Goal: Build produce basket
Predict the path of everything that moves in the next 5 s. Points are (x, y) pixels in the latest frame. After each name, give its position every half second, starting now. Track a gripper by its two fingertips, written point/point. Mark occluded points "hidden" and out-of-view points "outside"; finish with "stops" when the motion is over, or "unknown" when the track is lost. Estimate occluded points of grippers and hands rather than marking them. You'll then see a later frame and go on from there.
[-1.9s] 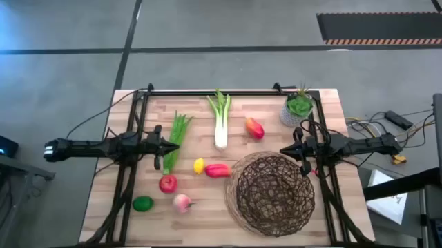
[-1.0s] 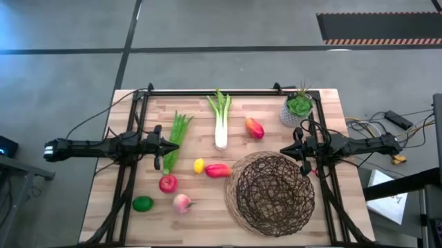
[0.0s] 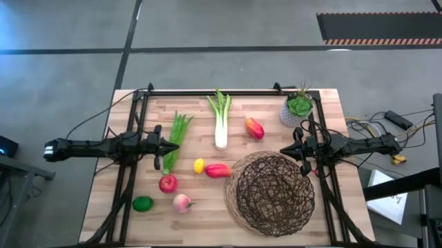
white and green celery: (220, 121) (220, 121) (220, 121) (220, 121) (220, 121) (220, 120) (222, 125) (241, 166) (267, 178) (274, 185) (274, 186)
robot's right gripper: (279, 153)/(279, 152) (278, 143)/(278, 143) (264, 131)/(266, 127) (228, 134)/(233, 123) (211, 123)/(222, 114) (215, 125)/(223, 119) (222, 128)/(223, 127) (240, 168)/(241, 166) (261, 181)/(262, 180) (272, 188)/(273, 186) (272, 190)/(275, 185)

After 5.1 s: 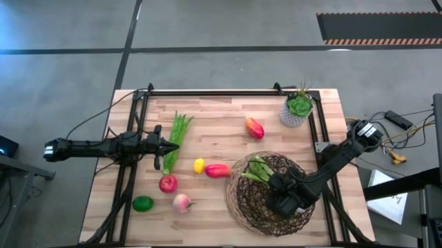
white and green celery: (274, 186) (271, 188) (269, 188) (268, 187) (263, 185) (255, 181) (257, 180) (258, 179) (258, 179) (259, 175) (259, 168)
dark wire basket: (276, 195) (274, 195) (273, 195) (271, 194) (266, 192) (259, 190) (261, 188) (262, 187) (262, 187) (261, 187) (259, 185)
robot's right gripper: (270, 192)/(275, 185) (265, 197)/(269, 188) (273, 188)/(277, 182) (269, 186)/(272, 182) (266, 180)/(267, 180) (262, 166)/(262, 165) (262, 172)/(263, 171) (258, 183)/(264, 171) (255, 182)/(261, 168) (259, 174)/(259, 174) (263, 164)/(264, 163)

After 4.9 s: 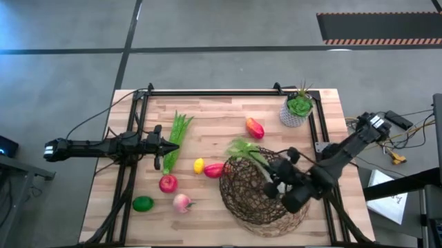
red-orange mango: (254, 128) (254, 128) (254, 128) (254, 128) (254, 128) (255, 128) (255, 128) (250, 149) (243, 172) (243, 185) (250, 181)
robot's right gripper: (262, 165)/(263, 164) (258, 173)/(259, 172) (254, 179)/(261, 171) (250, 181)/(256, 170) (241, 135)/(249, 125) (250, 122)/(260, 112) (249, 130)/(258, 120) (251, 127)/(258, 119) (243, 171)/(249, 159) (240, 195)/(246, 182) (253, 191)/(260, 175)

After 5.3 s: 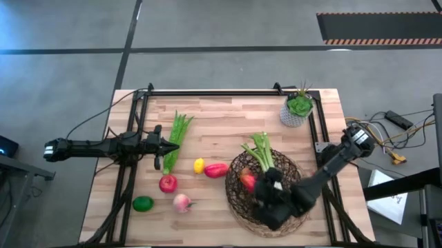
green leafy vegetable: (175, 143) (175, 143) (175, 143) (175, 143) (179, 141) (187, 138) (195, 134) (200, 170) (210, 189) (219, 189) (235, 181)
robot's left gripper: (179, 147)/(179, 147) (179, 147)/(179, 147) (174, 143)/(174, 143) (171, 132)/(172, 134) (170, 135)/(180, 146) (173, 135)/(179, 142) (198, 131)/(199, 132) (199, 171)/(199, 173) (209, 185)/(208, 188) (212, 179)/(210, 191) (193, 149)/(197, 165)
robot's right gripper: (247, 200)/(254, 182) (246, 219)/(252, 199) (246, 221)/(252, 201) (249, 224)/(254, 204) (249, 223)/(254, 203) (249, 224)/(254, 203) (244, 215)/(251, 196) (219, 210)/(226, 190) (205, 195)/(212, 174) (209, 186)/(212, 178) (251, 172)/(253, 170)

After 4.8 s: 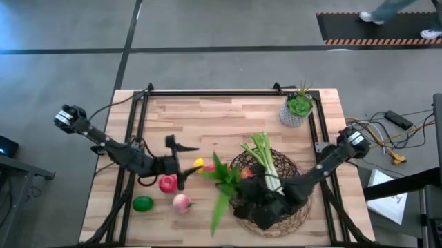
green leafy vegetable: (225, 188) (251, 169) (260, 165) (259, 169) (259, 172) (258, 175) (260, 176) (257, 175) stops
robot's left gripper: (198, 150)/(201, 165) (195, 153)/(199, 168) (200, 158)/(203, 172) (200, 158)/(203, 172) (200, 158)/(203, 172) (200, 158)/(203, 172) (200, 159)/(203, 173) (200, 159)/(203, 173) (200, 159)/(203, 173) (199, 164)/(201, 178) (176, 162)/(179, 176)
robot's right gripper: (230, 180)/(230, 179) (261, 176)/(262, 174) (260, 175)/(261, 173) (260, 181)/(262, 180) (258, 184)/(264, 177) (259, 187)/(264, 182) (261, 190)/(267, 182) (258, 188)/(265, 180) (257, 188)/(265, 179) (249, 193)/(258, 178) (206, 194)/(207, 176)

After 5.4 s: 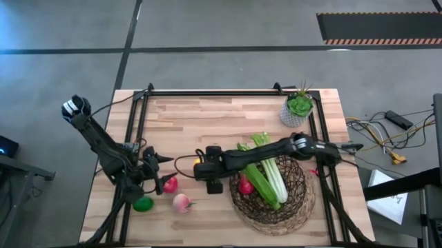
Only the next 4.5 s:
elongated red mango: hidden hidden (242, 185) (275, 179) (286, 179) stops
pink and white peach: (182, 203) (182, 203) (182, 203) (182, 203) (182, 203) (182, 203) (182, 203) (182, 203) (185, 204) (217, 202)
robot's left gripper: (174, 160)/(177, 172) (175, 162)/(179, 174) (175, 162)/(179, 175) (176, 162)/(180, 174) (176, 162)/(180, 174) (180, 182)/(180, 198) (160, 205)/(163, 219) (162, 209)/(167, 222) stops
robot's right gripper: (208, 177)/(207, 162) (211, 176)/(209, 165) (216, 195)/(217, 182) (272, 178)/(281, 172) (275, 177)/(290, 170) (239, 196)/(248, 179) (185, 218)/(187, 197) (177, 211)/(182, 192) (178, 206)/(182, 193) (206, 217)/(210, 202)

